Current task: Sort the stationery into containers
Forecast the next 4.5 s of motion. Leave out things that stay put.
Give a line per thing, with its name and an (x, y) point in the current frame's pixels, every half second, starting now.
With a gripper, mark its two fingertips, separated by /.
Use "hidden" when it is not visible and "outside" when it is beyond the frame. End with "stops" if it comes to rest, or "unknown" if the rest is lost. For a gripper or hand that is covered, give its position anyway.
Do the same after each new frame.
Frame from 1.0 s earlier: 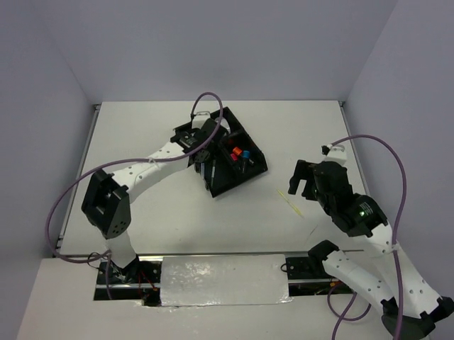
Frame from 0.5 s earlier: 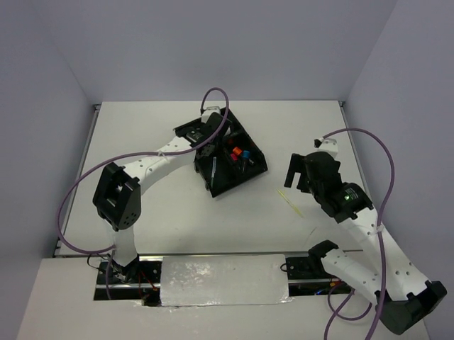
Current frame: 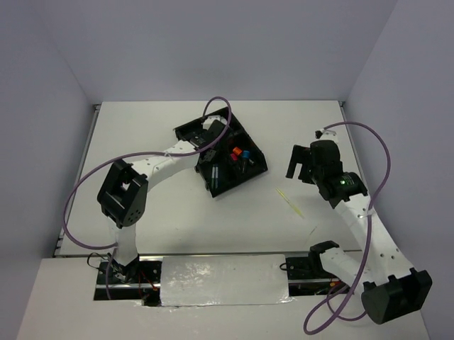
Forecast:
yellow pen: (290, 203) (290, 203) (290, 203) (285, 206) (262, 204) (228, 182) (214, 171) stops
robot's left gripper: (208, 160)/(223, 159) (184, 157)/(210, 157) (154, 173)/(181, 175) (148, 177)/(175, 180) (145, 177)/(172, 179) (127, 175)/(156, 173) (130, 176)/(159, 174) (132, 177)/(160, 175) (125, 176)/(153, 171) (112, 169)/(140, 161)
robot's right gripper: (291, 168)/(315, 173) (282, 179)/(302, 177) (274, 193)/(291, 191) (278, 197)/(284, 196) (268, 194)/(268, 194) (222, 165)/(222, 165) (213, 148)/(213, 148) (212, 149)/(216, 149) (213, 147)/(237, 147) (298, 156)/(326, 159)

